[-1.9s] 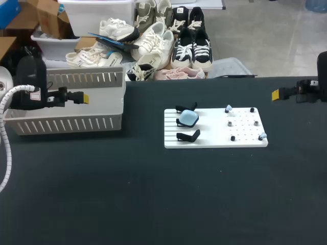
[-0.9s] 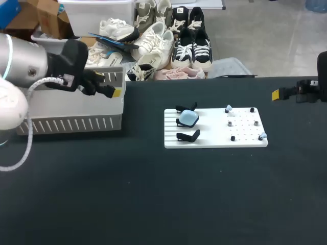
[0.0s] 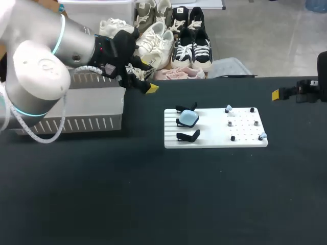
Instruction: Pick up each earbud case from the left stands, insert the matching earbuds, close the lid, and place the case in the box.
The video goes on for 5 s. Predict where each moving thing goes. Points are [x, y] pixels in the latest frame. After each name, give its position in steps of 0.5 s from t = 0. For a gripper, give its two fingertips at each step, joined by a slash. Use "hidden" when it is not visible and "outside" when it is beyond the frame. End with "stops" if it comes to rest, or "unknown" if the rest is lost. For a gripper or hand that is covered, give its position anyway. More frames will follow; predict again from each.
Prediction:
robot's left gripper: [147, 68]/[155, 89] [148, 68]/[156, 88] [150, 70]/[157, 91] [157, 80]/[163, 102] [165, 92]/[169, 113] [177, 98]/[181, 119] [183, 102]/[185, 122] [184, 107]/[187, 126] [181, 108]/[184, 127] stops

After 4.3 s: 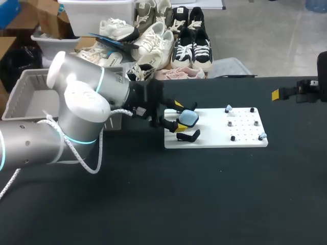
light blue earbud case: [189, 118] [189, 118] [189, 118] [189, 118] [189, 118] [189, 118] [189, 118] [189, 117] [188, 116] [188, 111] [195, 105]
robot's left gripper: [181, 109]/[184, 128] [182, 109]/[185, 128] [184, 111]/[186, 125] [185, 112]/[186, 124] [186, 113]/[187, 124] [186, 115]/[187, 123] [186, 116]/[187, 123] [187, 117]/[187, 122] [186, 116]/[187, 121] [185, 110]/[186, 116] [190, 103]/[192, 109]
robot's right gripper: [274, 97]/[296, 99] [274, 97]/[296, 99] [274, 97]/[296, 99] [274, 97]/[296, 99] [274, 97]/[296, 99] [274, 97]/[296, 99] [274, 97]/[296, 99] [274, 97]/[296, 99] [274, 97]/[296, 99] [267, 102]/[289, 103] [233, 111]/[254, 108]

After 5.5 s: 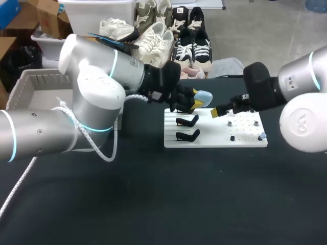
light blue earbud case: [203, 99] [205, 101] [205, 103] [206, 104] [207, 105] [209, 107] stops
robot's left gripper: [200, 98]/[201, 104] [203, 101]/[204, 107] [204, 102]/[205, 109] [203, 105]/[203, 112] [204, 105]/[205, 112] [208, 109]/[209, 116] stops
robot's right gripper: [214, 114]/[233, 111] [211, 110]/[230, 106] [210, 107]/[229, 104] [217, 98]/[236, 96] [240, 102]/[260, 102] [250, 106]/[271, 105] [250, 107]/[272, 106] [252, 110]/[274, 108] [256, 117]/[277, 109] [254, 122]/[277, 112] [256, 129]/[280, 119]

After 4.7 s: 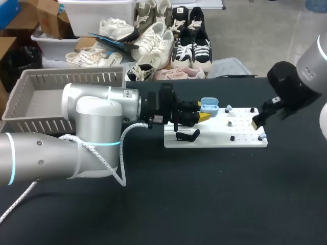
robot's right gripper: [256, 126]/[280, 117] [255, 129]/[280, 119] [258, 131]/[283, 119] [256, 139]/[282, 127] [255, 146]/[282, 132] [253, 146]/[279, 134] [258, 142]/[276, 135] [261, 140]/[273, 135] [263, 139]/[272, 135] [261, 139]/[269, 136] [262, 138]/[267, 136]

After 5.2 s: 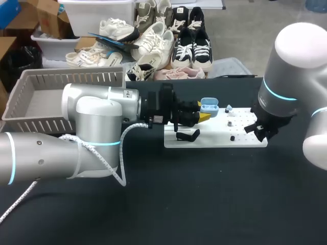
light blue earbud: hidden hidden hidden hidden [279, 122] [275, 120] [269, 117] [265, 115] [265, 115] [265, 115] [252, 110]
robot's right gripper: [262, 138]/[267, 136] [265, 135]/[269, 133] [272, 132]/[276, 130] [272, 132]/[277, 131] [276, 125]/[281, 125] [274, 122]/[280, 124] [265, 116]/[270, 118] [263, 115]/[269, 117] [263, 116]/[269, 117] [263, 116]/[269, 117] [250, 111]/[256, 112]

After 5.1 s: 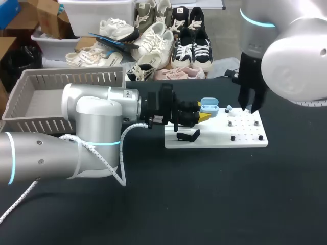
light blue earbud: [249, 108] [231, 105] [221, 102] [215, 101] [214, 102] [213, 103] [212, 103] [213, 103] stops
robot's right gripper: [248, 109]/[253, 111] [229, 107]/[234, 108] [219, 101]/[224, 102] [213, 102]/[218, 103] [213, 103]/[218, 103] [212, 104]/[217, 104] [210, 105]/[215, 106] [211, 106]/[216, 106] stops

